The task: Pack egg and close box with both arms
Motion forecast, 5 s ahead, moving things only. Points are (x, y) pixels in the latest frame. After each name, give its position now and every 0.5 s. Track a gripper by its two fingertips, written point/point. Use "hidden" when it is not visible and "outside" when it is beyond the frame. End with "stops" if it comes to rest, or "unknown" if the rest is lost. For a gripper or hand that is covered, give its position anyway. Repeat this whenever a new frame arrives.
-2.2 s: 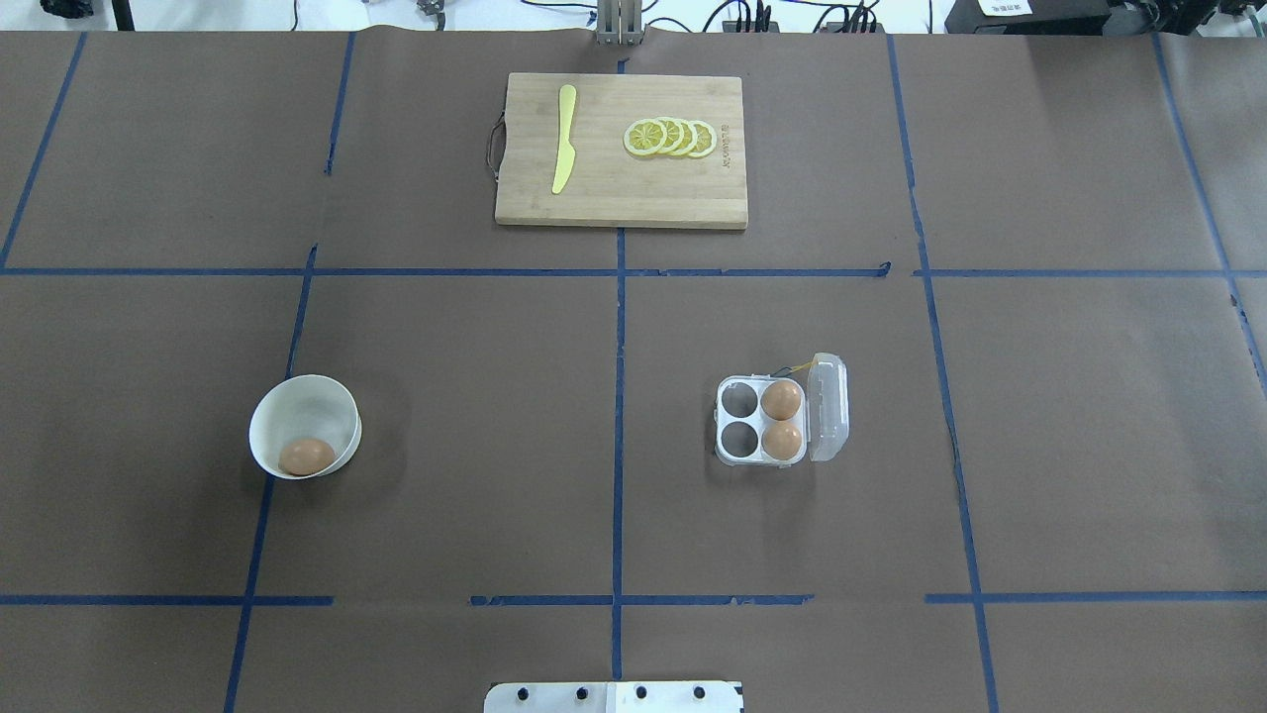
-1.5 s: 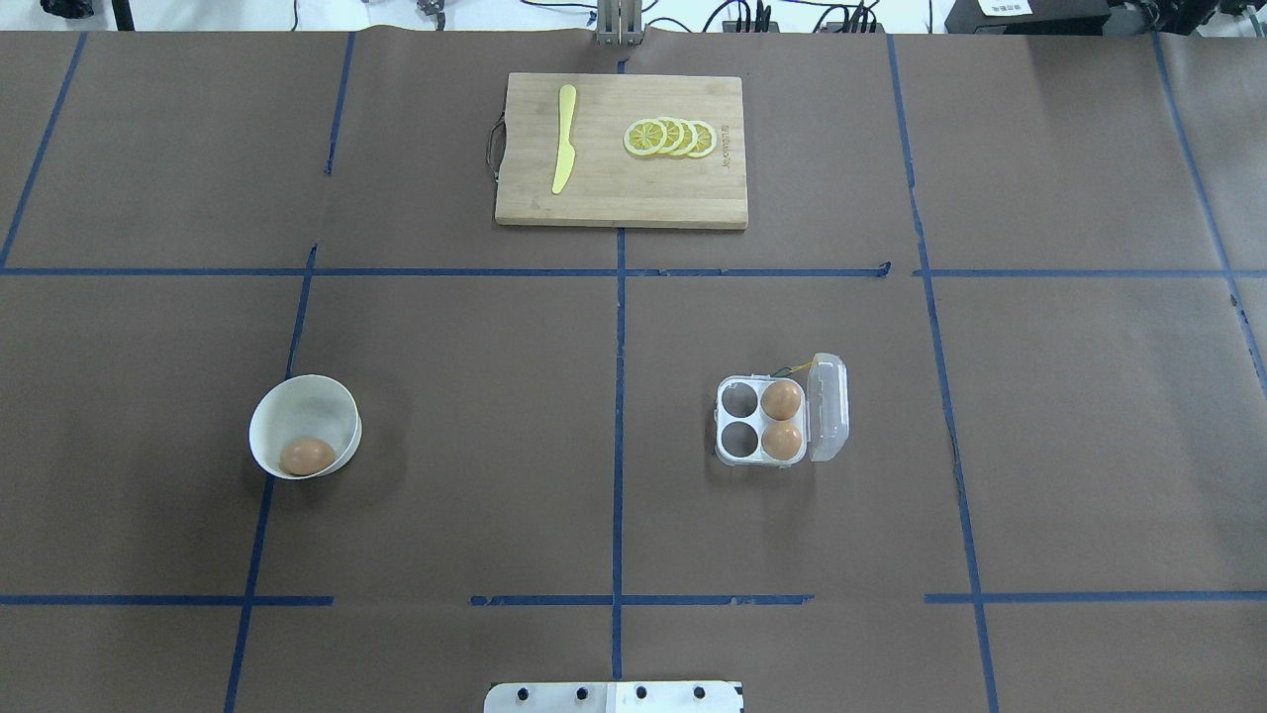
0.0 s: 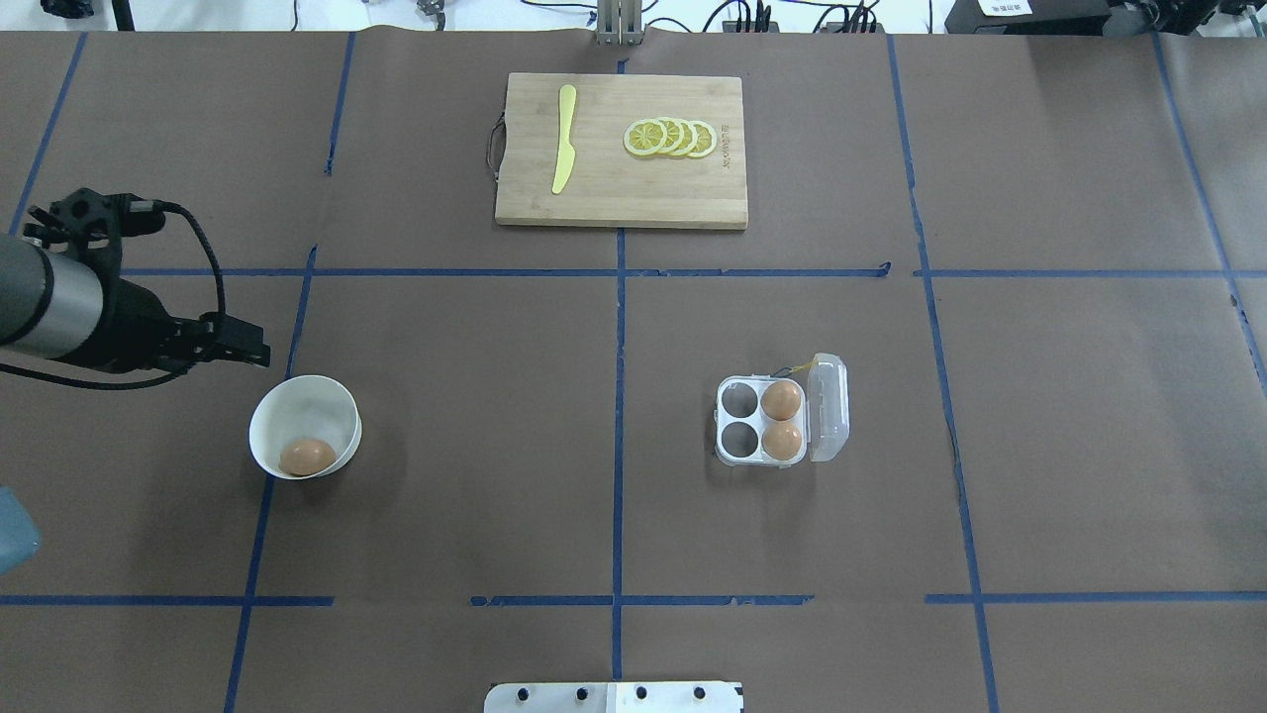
brown egg: (305, 456) (305, 456) (305, 456) (305, 456) (307, 464) hidden hidden (301, 444) (402, 399) (526, 367) (683, 395)
robot's left gripper: (188, 361)/(264, 356) (250, 393)/(325, 387) (259, 417)/(334, 413) (264, 431)/(335, 428) (276, 451)/(343, 450) (283, 461)/(347, 462) (291, 462)/(342, 462) (282, 433)/(335, 432) (392, 370)/(446, 361) (615, 388)/(662, 367) (722, 407)/(768, 386)

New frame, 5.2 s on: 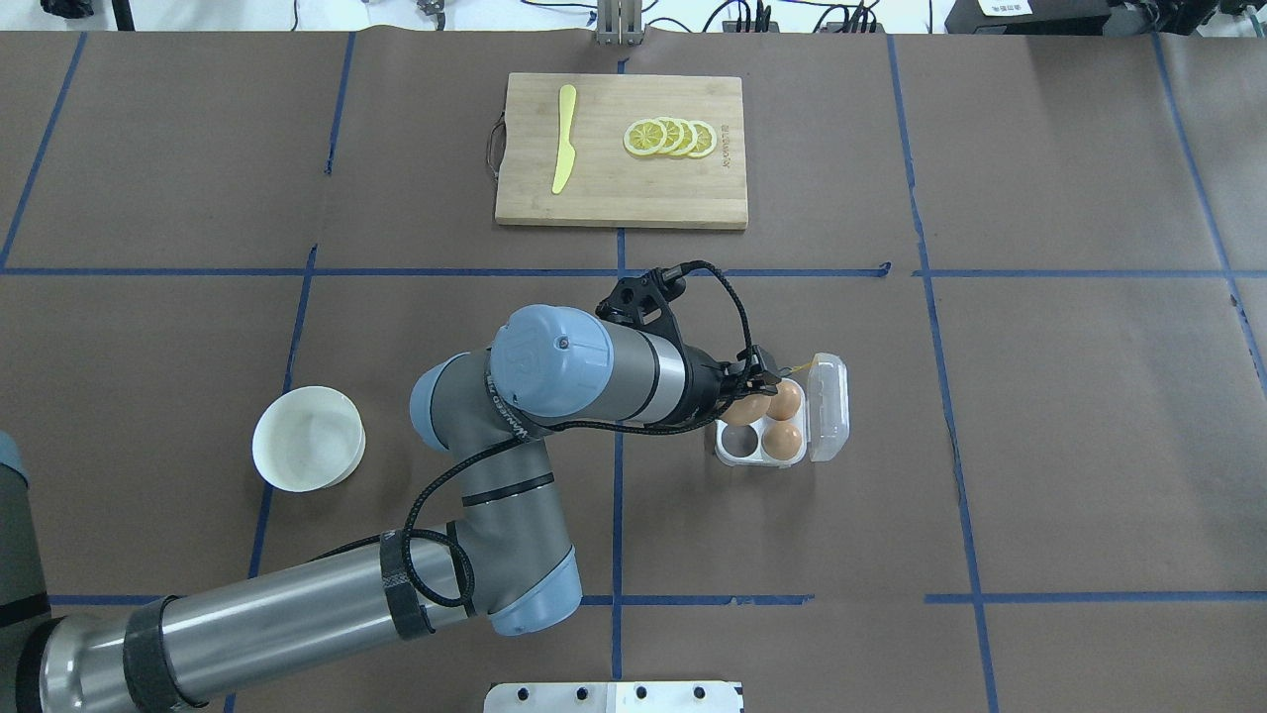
robot's left gripper: (725, 412)/(771, 392) (727, 414)/(776, 393) (697, 385)/(765, 353) (587, 330)/(661, 298) (424, 229)/(505, 199) (309, 158)/(393, 134) (253, 144)/(338, 129) (207, 160)/(292, 155) (62, 148)/(150, 158) outside outside
robot's right gripper: outside outside outside (1181, 265)/(1257, 280) (994, 358)/(1022, 363) (908, 431)/(908, 431) (778, 421)/(778, 421) (696, 376)/(696, 376) (741, 288)/(791, 294) (949, 231)/(1035, 222) (1202, 232)/outside

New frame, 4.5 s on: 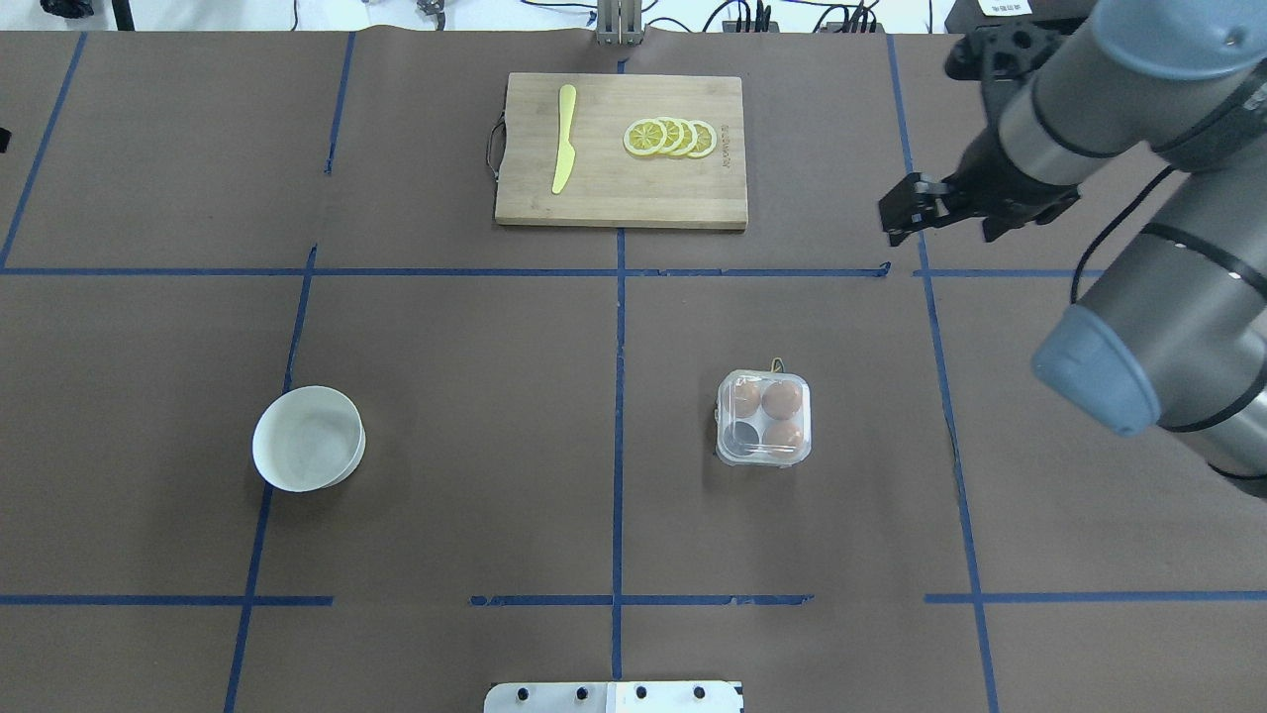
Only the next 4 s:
robot's right gripper: (956, 230)/(1042, 221) (1208, 233)/outside outside outside outside outside stops

